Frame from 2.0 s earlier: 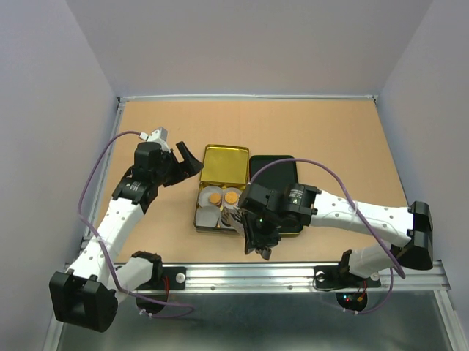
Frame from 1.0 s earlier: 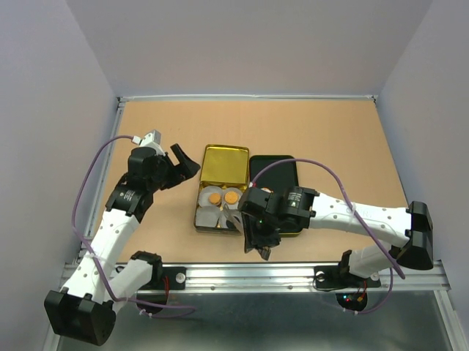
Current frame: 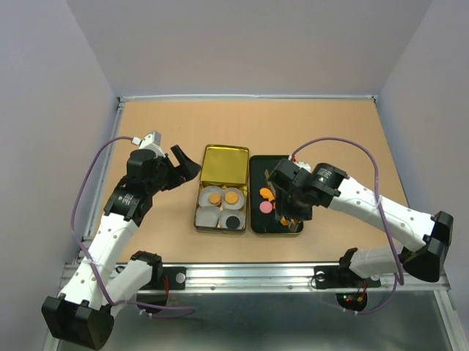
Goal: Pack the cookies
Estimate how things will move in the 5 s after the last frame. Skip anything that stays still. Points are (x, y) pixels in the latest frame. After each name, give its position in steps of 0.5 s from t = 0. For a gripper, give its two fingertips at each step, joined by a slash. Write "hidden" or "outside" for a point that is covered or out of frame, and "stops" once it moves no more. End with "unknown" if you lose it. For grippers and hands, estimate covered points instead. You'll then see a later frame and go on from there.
metal tongs: (279, 200) (270, 203) (272, 208) (273, 210) (268, 212) (252, 214) (236, 218) (222, 228) (221, 228) (222, 223) (283, 188)
orange fish-shaped cookie: (267, 194) (267, 194) (267, 194) (267, 194) hidden hidden (222, 201) (208, 212) stops
robot's left gripper: (180, 175)/(200, 166) (180, 178)/(199, 169) (179, 183)/(198, 175) (178, 184)/(197, 176) (175, 185)/(194, 176) (169, 179)/(191, 171) (168, 173)/(191, 168) stops
robot's right gripper: (278, 218)/(294, 219) (270, 223)/(286, 221) (275, 233)/(288, 231) (275, 231)/(284, 230) (278, 228)/(287, 227) (272, 215)/(281, 215) (239, 244)/(247, 241) (227, 249)/(235, 245) (225, 251)/(235, 247) (225, 247)/(236, 243) (276, 200)/(288, 201)

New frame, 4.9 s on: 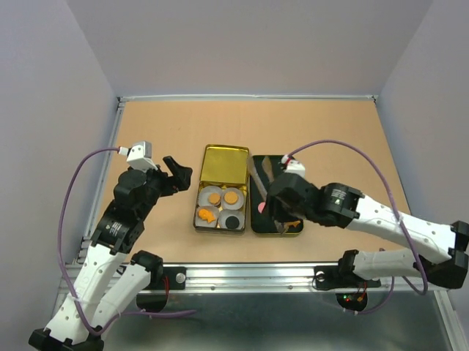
metal tongs: (270, 192) (332, 174) (329, 179) stops
snowman tin lid with gold inside: (225, 165) (225, 165) (225, 165) (225, 165) (225, 165) (225, 165) (225, 165) (225, 165) (224, 164) (219, 159) (211, 120)
robot's left gripper: (168, 173)/(191, 168) (169, 173)/(192, 169) (169, 173)/(192, 169) (169, 173)/(192, 169) (171, 174)/(194, 170) (186, 159)/(209, 155) (192, 154)/(210, 152) (195, 161)/(207, 161) (200, 164)/(203, 164) (197, 160)/(198, 160) (186, 121)/(187, 121)
robot's right gripper: (262, 212)/(274, 212) (319, 188)/(329, 192) (317, 195)/(329, 201) (315, 195)/(331, 203) (315, 186)/(336, 198) (308, 179)/(327, 191) (306, 185)/(324, 196) (306, 187)/(323, 198) (306, 192)/(324, 203) (306, 194)/(324, 204) (300, 168)/(313, 181)

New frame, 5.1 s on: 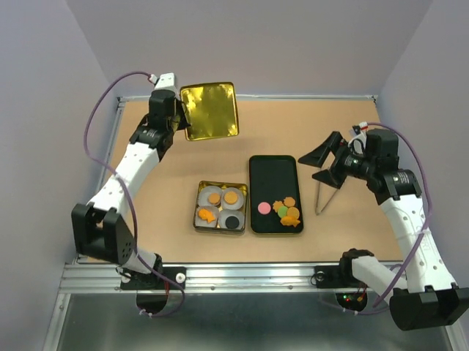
snowman tin lid with gold inside: (210, 111) (208, 111) (198, 113) (197, 117) (196, 117) (193, 117) (194, 117) (199, 124) (204, 132) (203, 135) (209, 129)
robot's left gripper: (184, 115)/(184, 115) (177, 116)/(178, 116) (161, 119)/(161, 119) (166, 123)/(166, 123) (164, 124)/(165, 124) (159, 125)/(159, 125) (154, 126)/(154, 126) (157, 131)/(157, 131) (161, 132)/(161, 132) (162, 132)/(166, 134) (162, 137)/(191, 153)
robot's right gripper: (299, 160)/(310, 175) (271, 128)/(270, 153) (252, 110)/(245, 139) (243, 104)/(235, 132) (234, 101)/(226, 129) (232, 99)/(222, 125) (232, 94)/(220, 119) (221, 101)/(210, 124) (219, 110)/(207, 132) (222, 130)/(221, 132) (227, 125)/(226, 127)

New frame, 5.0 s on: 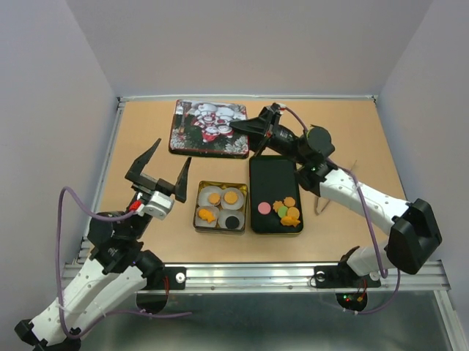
snowman tin lid with gold inside: (210, 129) (274, 116) (282, 154) (262, 184) (254, 197) (250, 206) (236, 211) (232, 211) (228, 209) (223, 205) (216, 195)
gold cookie tin with paper cups: (221, 207) (221, 207) (221, 207) (221, 207) (221, 207) (221, 207) (220, 207) (219, 207) (218, 206) (215, 204) (213, 194)
robot's left gripper: (163, 138)/(192, 154) (171, 143)/(197, 160) (192, 154)/(217, 163) (183, 162)/(204, 163) (183, 176)/(203, 175) (185, 194)/(203, 184) (186, 198)/(202, 187) (188, 199)/(203, 188) (191, 201)/(207, 191) (189, 202)/(206, 192) (188, 202)/(205, 193)
robot's right gripper: (229, 123)/(228, 125) (298, 114)/(297, 116) (291, 155)/(291, 156) (263, 188)/(263, 188) (263, 197)/(264, 198) (259, 203)/(259, 204) (247, 212)/(247, 213) (243, 213)/(245, 219) (241, 211)/(244, 217) (235, 203)/(238, 207) (227, 182)/(232, 188)

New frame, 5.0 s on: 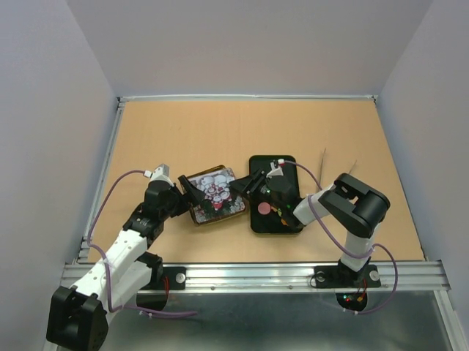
snowman tin lid with gold inside: (216, 195) (214, 192) (218, 197) (229, 207) stops
robot's left gripper: (187, 202)/(204, 193) (190, 203)/(207, 195) (195, 213)/(210, 204) (197, 210)/(212, 202) (196, 211)/(211, 202) (188, 197)/(205, 187) (164, 155)/(184, 144) (167, 141)/(186, 134) (174, 154)/(191, 147) (178, 155)/(194, 148) (186, 159)/(202, 154)
robot's right gripper: (228, 184)/(232, 189) (223, 174)/(230, 180) (200, 160)/(208, 166) (198, 175)/(207, 180) (212, 152)/(222, 156) (247, 193)/(256, 199) (248, 214)/(254, 218) (246, 225)/(253, 230) (241, 229)/(248, 234) (238, 223)/(244, 228) (238, 223)/(244, 227)

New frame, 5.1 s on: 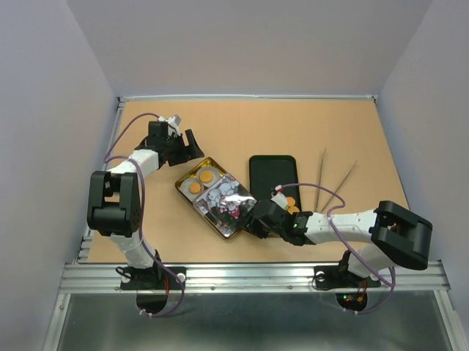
snowman tin lid with gold inside: (225, 205) (219, 199) (220, 200) (222, 203) (224, 204) (224, 204) (224, 204) (224, 204) (222, 201) (218, 198) (216, 195)
gold cookie tin with paper cups: (208, 190) (208, 190) (213, 192) (213, 192) (213, 192) (213, 192) (213, 192) (213, 192) (215, 194) stops
robot's left gripper: (187, 160)/(203, 154) (192, 168)/(209, 164) (201, 170)/(217, 167) (199, 161)/(216, 158) (196, 159)/(213, 155) (179, 154)/(198, 148) (176, 168)/(192, 163) (180, 170)/(197, 166) (186, 172)/(201, 169) (194, 174)/(206, 172) (201, 174)/(205, 173)
robot's right gripper: (237, 223)/(243, 227) (228, 217)/(233, 221) (226, 215)/(232, 218) (226, 214)/(231, 216) (231, 213)/(238, 218) (240, 231)/(246, 235) (243, 232)/(248, 236) (239, 231)/(243, 233) (236, 226)/(241, 228) (236, 220)/(241, 223) (233, 217)/(237, 219)

